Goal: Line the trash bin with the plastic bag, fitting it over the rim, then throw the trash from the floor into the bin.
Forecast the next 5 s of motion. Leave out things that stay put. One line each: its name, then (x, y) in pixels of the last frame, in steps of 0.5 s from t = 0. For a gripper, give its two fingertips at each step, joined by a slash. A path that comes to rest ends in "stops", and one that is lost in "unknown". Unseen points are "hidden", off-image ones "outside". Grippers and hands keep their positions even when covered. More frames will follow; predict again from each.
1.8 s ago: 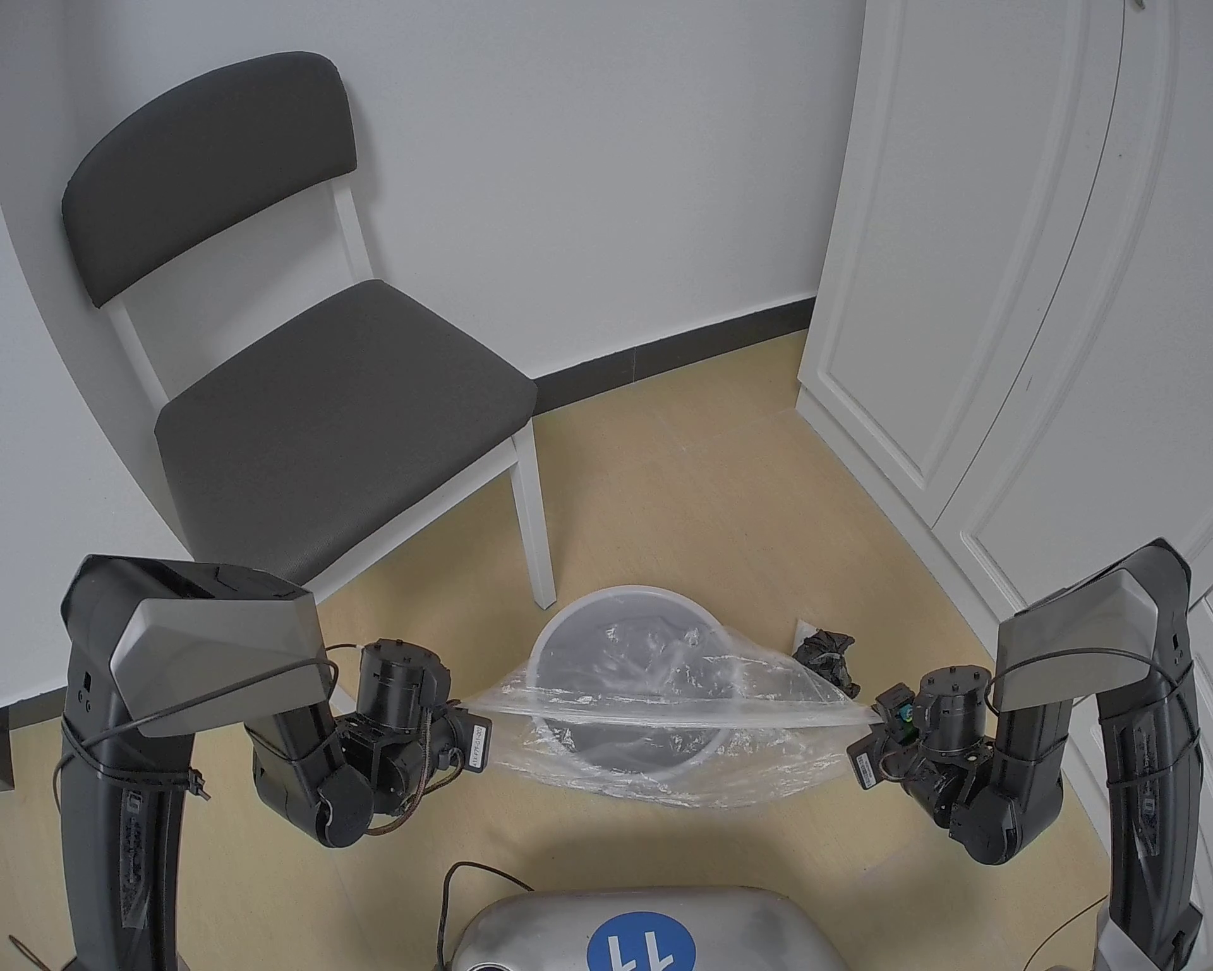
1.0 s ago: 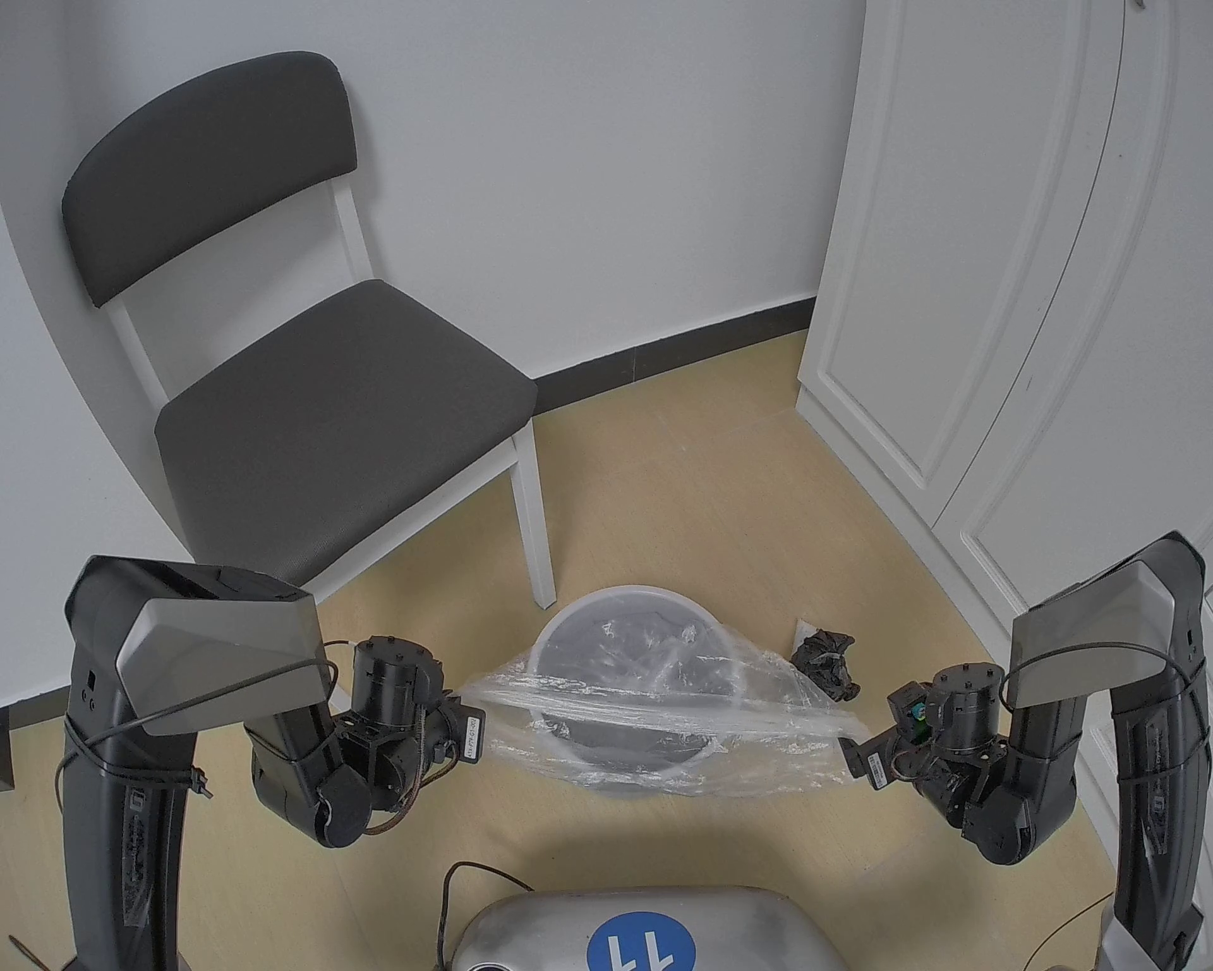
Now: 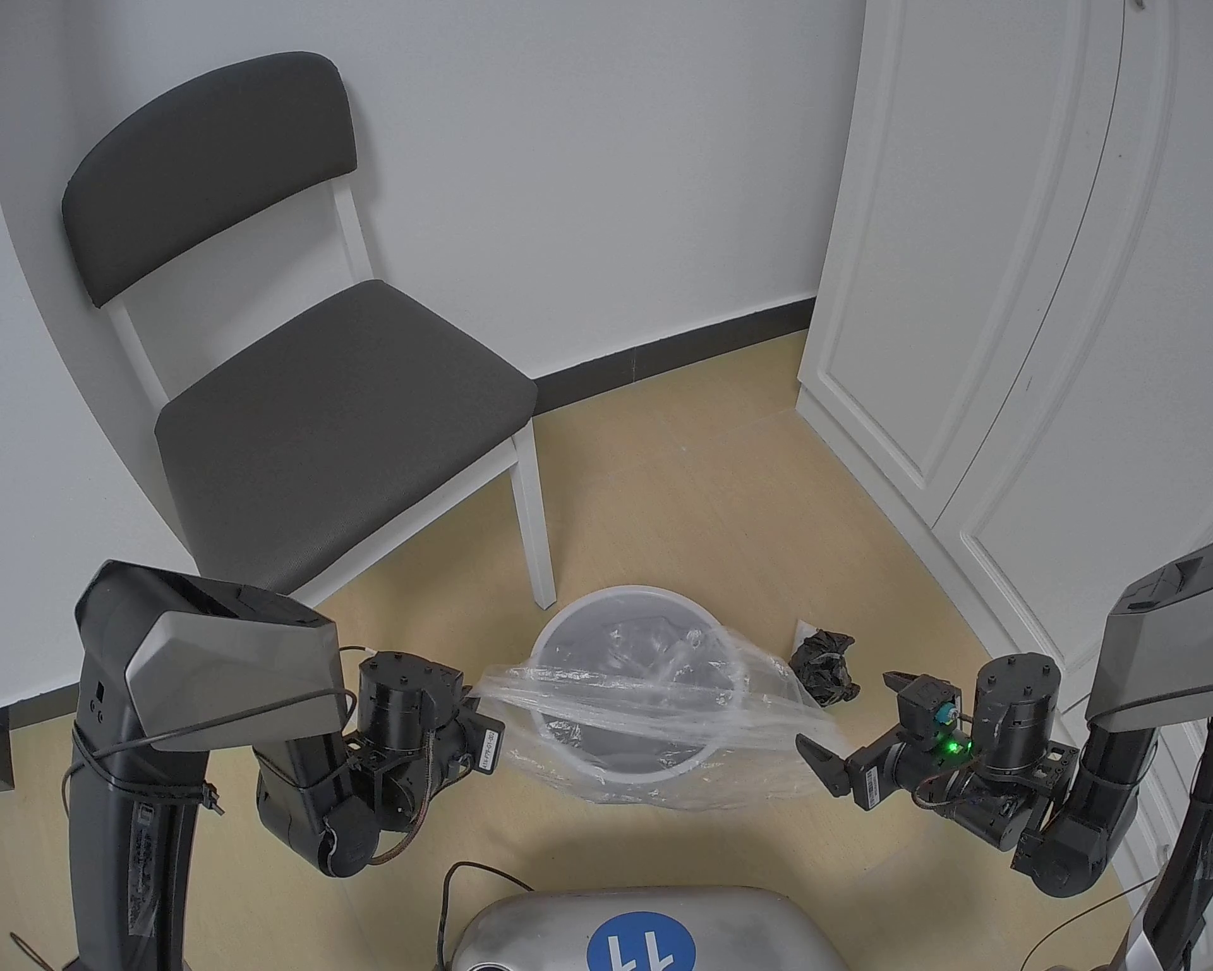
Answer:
robot's left gripper: (469, 693)/(474, 695) (460, 686)/(465, 688) (450, 691)/(455, 692) (391, 665)/(475, 700) (376, 650)/(464, 702) (336, 537)/(446, 594) (294, 474)/(413, 528) (329, 501)/(453, 557) (337, 504)/(461, 560) stops
robot's right gripper: (804, 740)/(886, 681) (802, 741)/(886, 681) (800, 745)/(884, 684) (796, 752)/(879, 690) (792, 758)/(877, 696) (774, 773)/(859, 709) (700, 713)/(780, 643) (665, 737)/(737, 668) (656, 759)/(724, 693) (662, 752)/(729, 689) (688, 722)/(704, 707)

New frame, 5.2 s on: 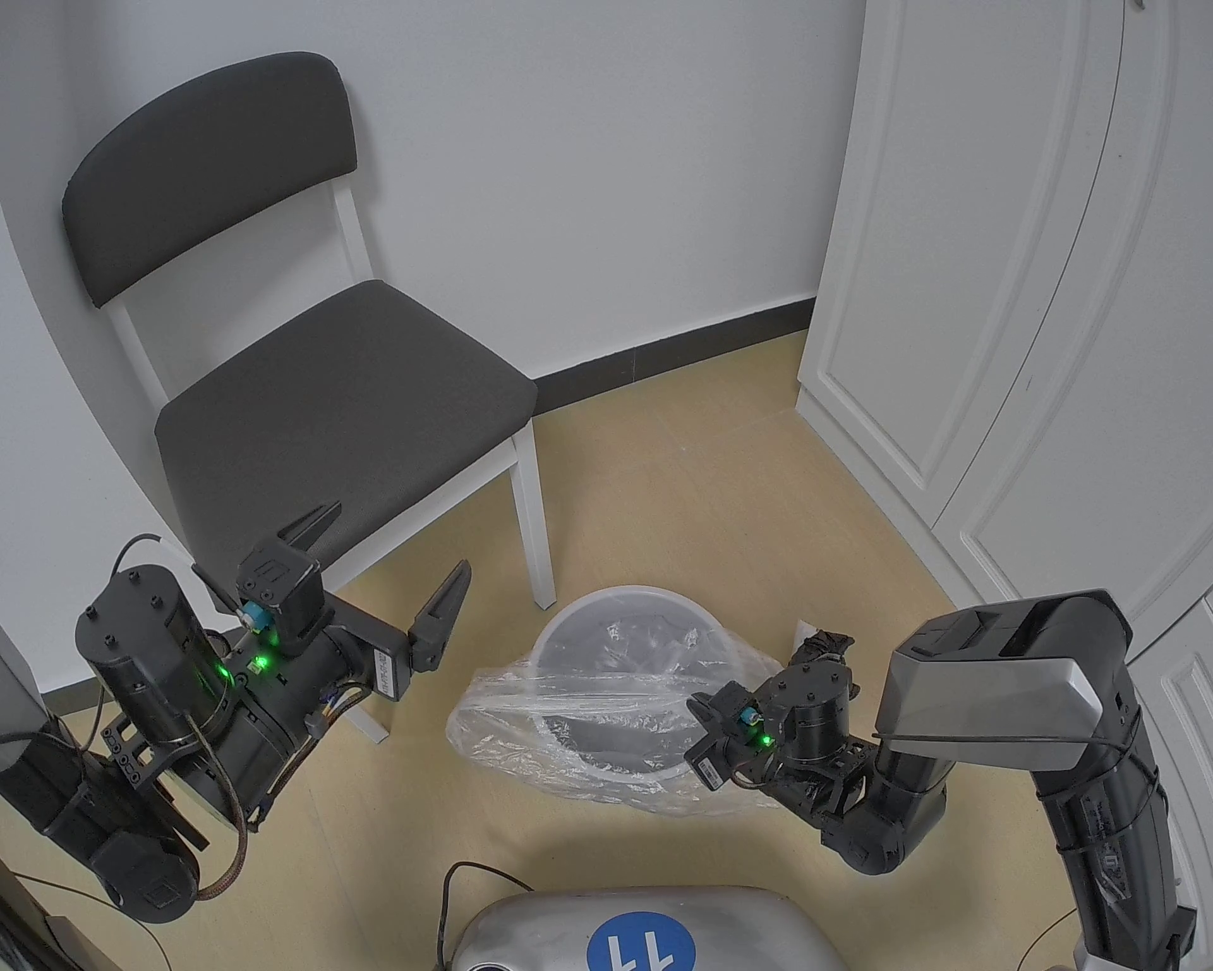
clear plastic bag: (637, 721) (635, 707) (643, 704) (647, 702) (643, 698) (647, 685) (651, 672) (655, 659) (655, 654) (650, 660) (648, 664)
robot's right gripper: (693, 701)/(696, 698) (697, 602)/(701, 599) (663, 556)/(667, 554) (591, 656)/(595, 655) (613, 612)/(618, 611) (623, 593)/(627, 592) (627, 540)/(631, 540) (637, 534)/(641, 534) (638, 510)/(654, 507) (616, 507)/(702, 489) (619, 588)/(701, 556)

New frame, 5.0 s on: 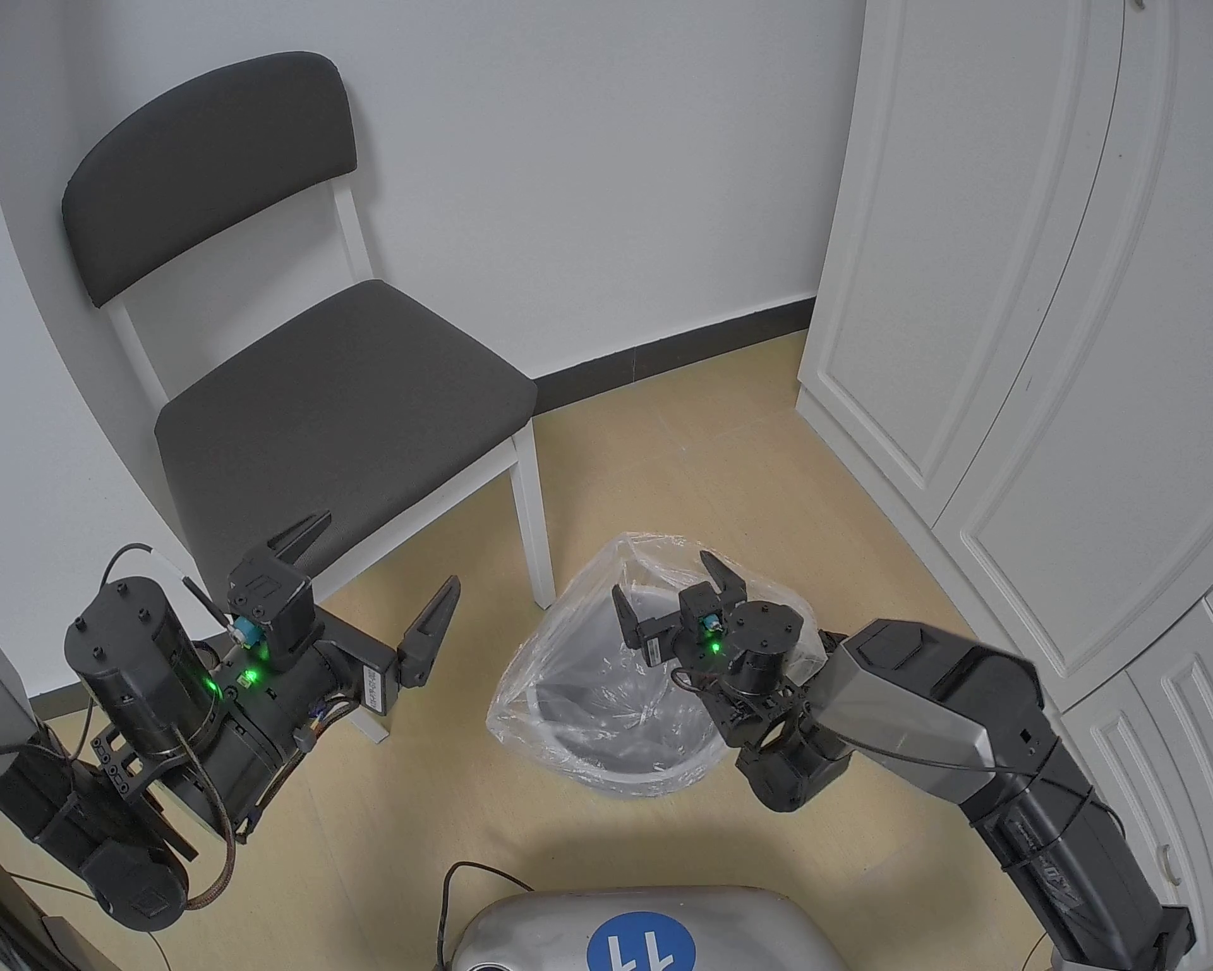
robot's left gripper: (326, 519)/(449, 582) (334, 526)/(458, 592) (379, 548)/(505, 624) (449, 554)/(566, 618) (528, 593)/(617, 649) (490, 594)/(571, 638) (448, 579)/(527, 611) (443, 566)/(525, 590) stops
robot's right gripper: (619, 588)/(701, 556) (635, 642)/(718, 589) (760, 500)/(853, 485) (765, 559)/(853, 545) (730, 557)/(813, 548) (724, 589)/(804, 578) (726, 577)/(805, 569) (722, 554)/(798, 552) (704, 559)/(786, 552) (717, 603)/(796, 586) (729, 600)/(805, 586)

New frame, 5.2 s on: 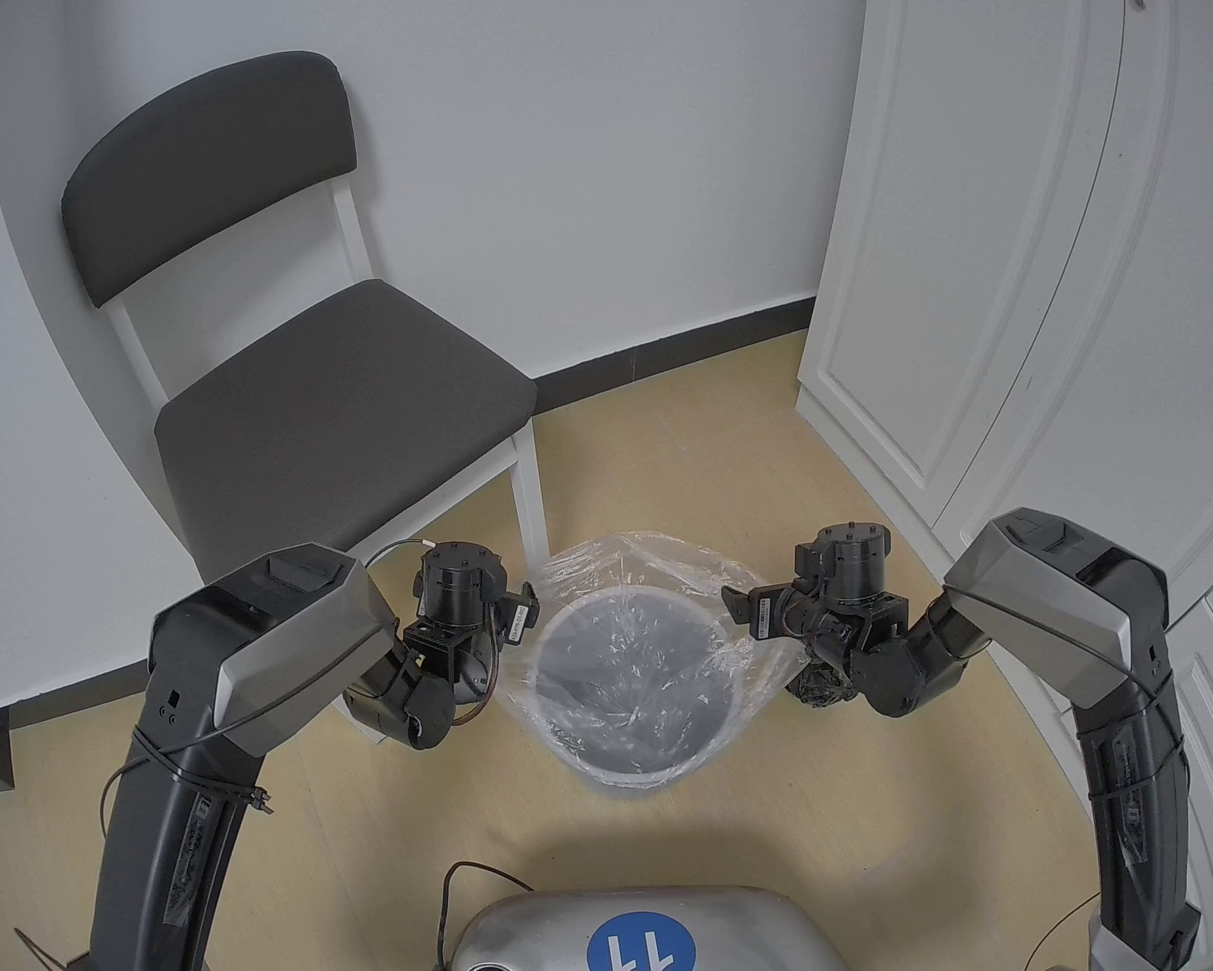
clear plastic bag: (643, 658) (639, 662) (627, 696) (624, 696) (622, 698) (622, 701) (622, 702) (624, 704) (630, 697) (646, 681) (644, 683)
robot's left gripper: (441, 564)/(521, 586) (443, 571)/(520, 591) (427, 604)/(502, 626) (410, 600)/(487, 623) (400, 621)/(480, 650) (411, 633)/(492, 665) (417, 671)/(499, 707) (423, 697)/(500, 739) (436, 665)/(509, 704) (455, 606)/(525, 644) (441, 617)/(507, 652)
robot's right gripper: (726, 590)/(801, 579) (718, 587)/(790, 584) (720, 616)/(791, 610) (735, 608)/(807, 603) (750, 672)/(822, 652) (748, 682)/(818, 670) (748, 678)/(817, 672) (750, 679)/(818, 674) (751, 680)/(819, 675) (755, 675)/(822, 670) (756, 671)/(823, 667)

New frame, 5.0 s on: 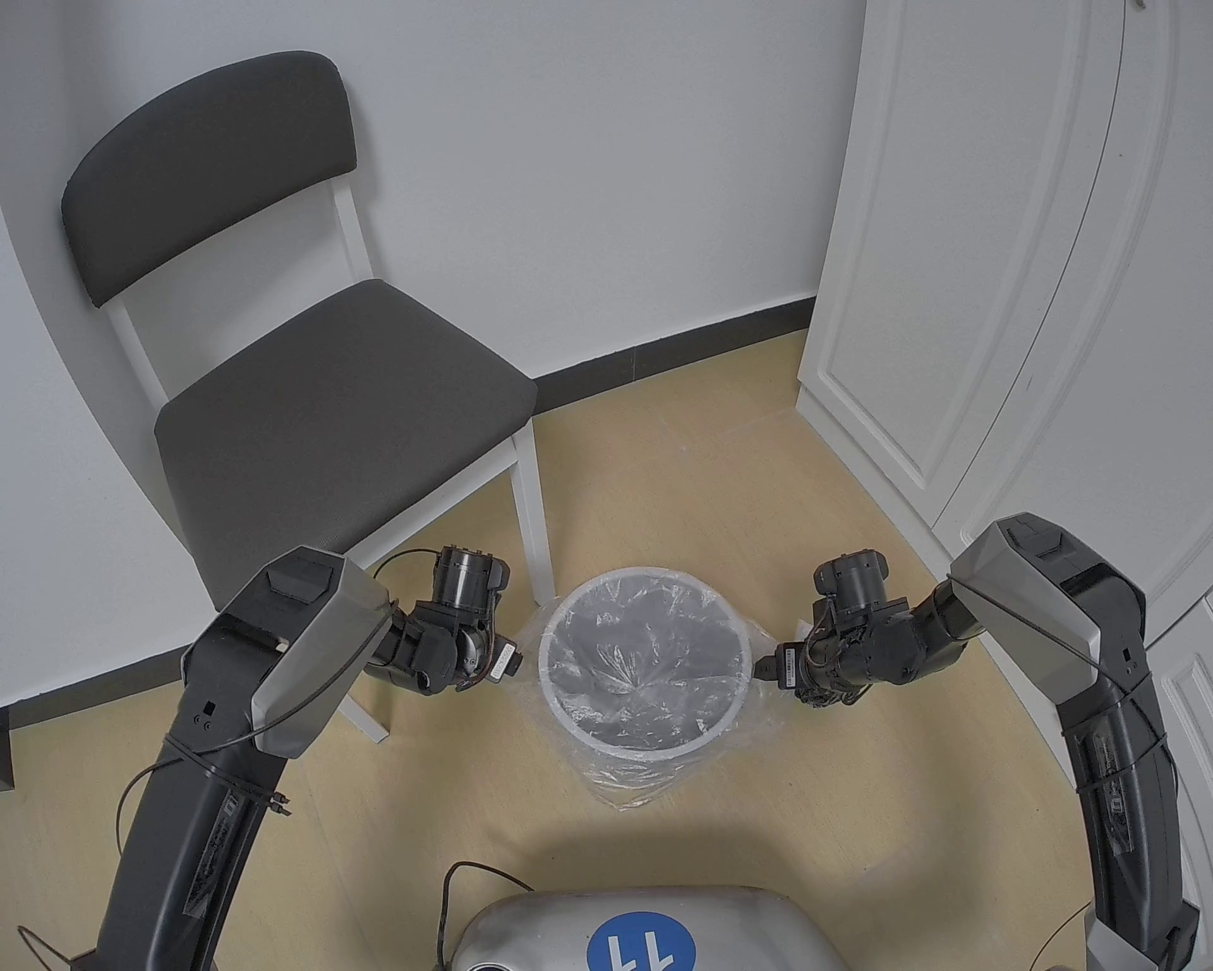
robot's left gripper: (441, 617)/(507, 652) (443, 626)/(510, 661) (440, 628)/(514, 664) (432, 622)/(517, 659) (406, 624)/(503, 666) (385, 599)/(504, 645) (359, 573)/(497, 632) (352, 572)/(492, 633) (357, 579)/(496, 642) stops
robot's right gripper: (756, 671)/(823, 667) (757, 675)/(825, 670) (782, 669)/(849, 655) (760, 662)/(832, 623) (704, 660)/(785, 621) (651, 652)/(729, 608) (641, 699)/(710, 653) (646, 728)/(713, 682) (649, 743)/(718, 692) (651, 762)/(721, 707) (660, 778)/(729, 720)

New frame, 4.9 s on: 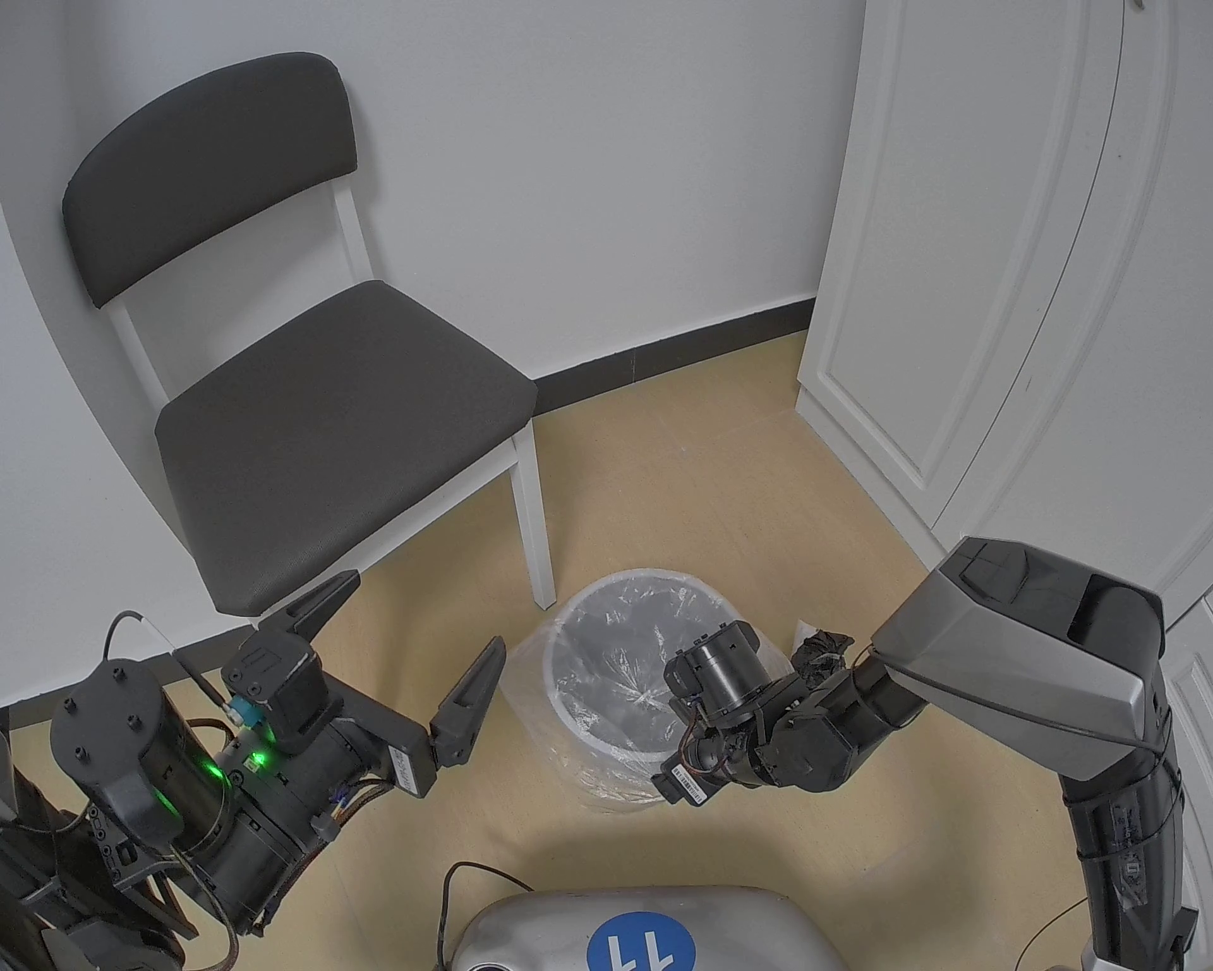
robot's left gripper: (355, 581)/(494, 644) (355, 583)/(494, 647) (357, 585)/(495, 649) (355, 584)/(494, 648) (340, 563)/(486, 633) (325, 549)/(472, 618) (324, 548)/(472, 617) (325, 550)/(473, 619) (354, 617)/(493, 696) (423, 705)/(530, 796) (475, 657)/(530, 744)
robot's right gripper: (660, 776)/(729, 718) (656, 801)/(723, 740) (654, 813)/(720, 757) (630, 829)/(695, 775) (627, 838)/(699, 773) (615, 710)/(693, 659) (644, 698)/(713, 649) (637, 728)/(702, 676) (649, 735)/(718, 681) (758, 674)/(843, 636) (895, 551)/(970, 534)

